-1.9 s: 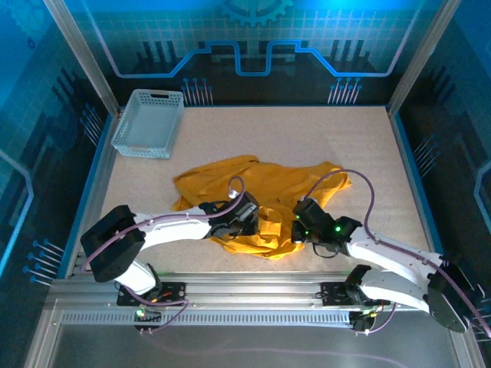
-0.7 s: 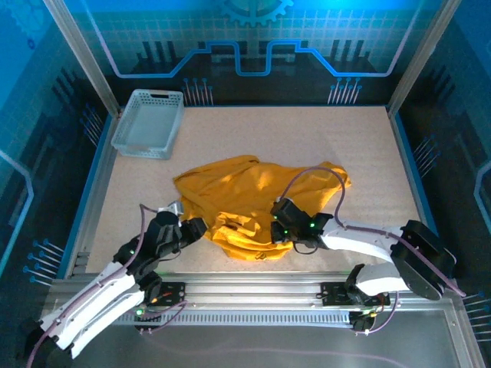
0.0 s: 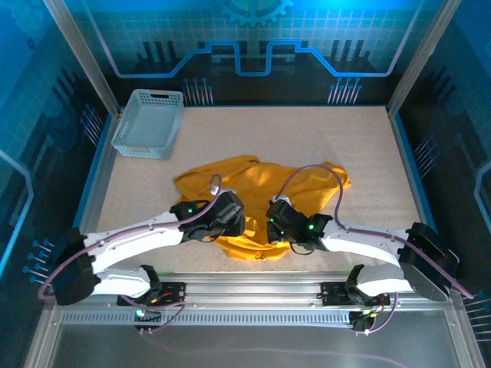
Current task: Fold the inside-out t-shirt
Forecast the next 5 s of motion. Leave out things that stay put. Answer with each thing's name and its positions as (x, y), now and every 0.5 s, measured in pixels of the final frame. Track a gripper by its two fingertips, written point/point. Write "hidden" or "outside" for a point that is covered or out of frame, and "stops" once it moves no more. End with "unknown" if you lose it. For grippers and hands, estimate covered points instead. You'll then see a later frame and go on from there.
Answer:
robot's left gripper: (226, 222)/(240, 224) (229, 220)/(243, 220) (231, 228)/(238, 227) (272, 191)/(272, 192) (222, 190)/(222, 190) (255, 182)/(259, 182) (242, 198)/(255, 198) (252, 208)/(256, 208) (265, 204)/(266, 204) (273, 206)/(273, 206) (271, 207)/(271, 206)
robot's right gripper: (272, 226)/(272, 226) (272, 224)/(273, 224) (272, 224)/(273, 224) (285, 202)/(286, 202) (293, 185)/(294, 185) (297, 201)/(298, 201) (301, 207)/(302, 207) (304, 205)/(305, 205) (313, 193)/(330, 196) (277, 221)/(286, 219) (282, 215)/(283, 215)

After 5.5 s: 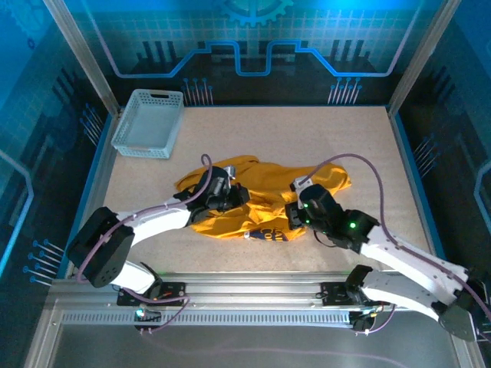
yellow t-shirt: (257, 197) (257, 197) (257, 197) (257, 197) (257, 197) (258, 197) (253, 197) (250, 197) (250, 197) (247, 195) (250, 164)
robot's left gripper: (248, 196)/(249, 195) (240, 198)/(256, 202) (247, 194)/(262, 207) (258, 200)/(266, 209) (261, 199)/(261, 199) (220, 189)/(220, 189) (160, 207)/(160, 207) (154, 210)/(154, 210) (153, 210)/(154, 209) (149, 206)/(150, 206) (119, 151)/(120, 151)
robot's right gripper: (288, 206)/(288, 206) (279, 197)/(279, 196) (271, 196)/(272, 196) (267, 197)/(267, 197) (269, 199)/(270, 199) (290, 181)/(306, 178) (323, 169)/(340, 175) (323, 175)/(340, 179) (334, 178)/(348, 183) (342, 180)/(343, 180) (398, 111)/(399, 112)

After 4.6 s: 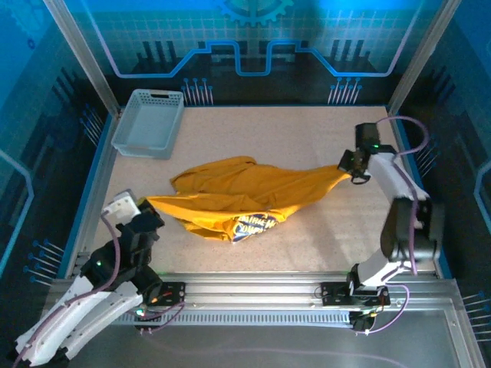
yellow t-shirt: (246, 195) (251, 167) (252, 188) (241, 222) (241, 222) (241, 222) (241, 222) (241, 222) (241, 222) (243, 217) (245, 211)
robot's left gripper: (142, 200)/(142, 200) (109, 133)/(110, 133) (122, 133)/(122, 133) (133, 212)/(133, 212) (143, 203)/(143, 203) (142, 203)/(143, 202) (126, 221)/(136, 200) (176, 186)/(195, 175) (186, 200)/(207, 192) (188, 203)/(204, 198) (196, 194)/(200, 193)
robot's right gripper: (349, 170)/(349, 170) (404, 101)/(405, 102) (385, 137)/(386, 137) (343, 212)/(344, 214) (336, 174)/(353, 182) (306, 189)/(323, 188) (297, 197)/(314, 194) (296, 196)/(313, 194) (292, 203)/(308, 201) (297, 202)/(300, 201) (301, 192)/(301, 192)

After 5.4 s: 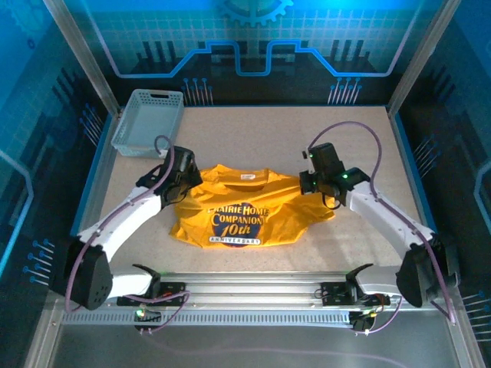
yellow t-shirt: (246, 207) (246, 173) (252, 133) (252, 142) (243, 106) (254, 169) (253, 159) (246, 147) (235, 127) (234, 109) (229, 132)
robot's left gripper: (191, 175)/(192, 175) (169, 132)/(169, 132) (142, 84)/(143, 84) (186, 94)/(187, 94) (156, 89)/(157, 89) (192, 158)/(192, 157) (127, 103)/(127, 103) (161, 81)/(162, 81) (140, 73)/(140, 72) (158, 87)/(159, 87) (106, 89)/(107, 89)
robot's right gripper: (307, 179)/(307, 179) (327, 132)/(327, 132) (368, 83)/(369, 82) (313, 77)/(313, 77) (337, 82)/(338, 82) (314, 159)/(314, 159) (379, 93)/(379, 93) (338, 55)/(339, 54) (330, 25)/(330, 25) (318, 47)/(319, 47) (335, 40)/(336, 40)

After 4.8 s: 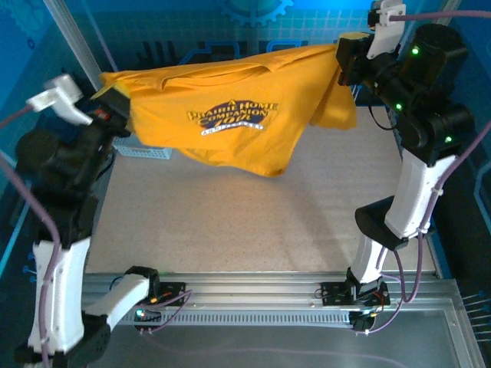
yellow t-shirt: (234, 109) (221, 166) (203, 136) (215, 162) (236, 181) (258, 186) (260, 187) (260, 187) (260, 187) (259, 187) (257, 183)
robot's left gripper: (120, 81)/(120, 81) (130, 91)/(130, 91) (109, 81)/(110, 81) (153, 113)/(154, 113) (266, 206)/(266, 206) (303, 225)/(321, 239) (209, 178)/(235, 177) (172, 220)/(195, 210) (175, 232)/(191, 224) (175, 232)/(180, 229) (175, 228)/(175, 227)
robot's right gripper: (340, 39)/(341, 39) (306, 60)/(307, 59) (279, 54)/(279, 54) (282, 43)/(282, 43) (282, 95)/(283, 95) (317, 102)/(332, 101) (349, 107)/(377, 105) (332, 199)/(354, 206) (327, 209)/(340, 215) (337, 210)/(337, 210) (352, 173)/(353, 173)

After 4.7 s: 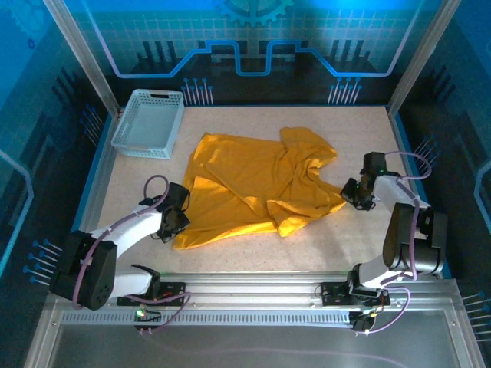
yellow t-shirt: (257, 183) (256, 182) (255, 181) (255, 182) (255, 182) (255, 181) (256, 181) (256, 181) (256, 191) (256, 199) (256, 199)
robot's left gripper: (176, 230)/(177, 230) (176, 227)/(177, 227) (176, 227)/(177, 227) (175, 227)/(176, 227) (167, 203)/(168, 202) (158, 201)/(168, 188) (164, 213)/(173, 202) (173, 210)/(173, 209) (165, 211)/(165, 210) (159, 237)/(164, 226) (187, 200)/(200, 191)
robot's right gripper: (346, 199)/(347, 200) (344, 174)/(356, 182) (304, 188)/(324, 192) (324, 201)/(325, 201) (342, 215)/(354, 222) (299, 204)/(318, 203) (280, 197)/(296, 194) (295, 196)/(296, 196) (340, 224)/(340, 224) (341, 240)/(357, 244) (305, 234)/(320, 236)

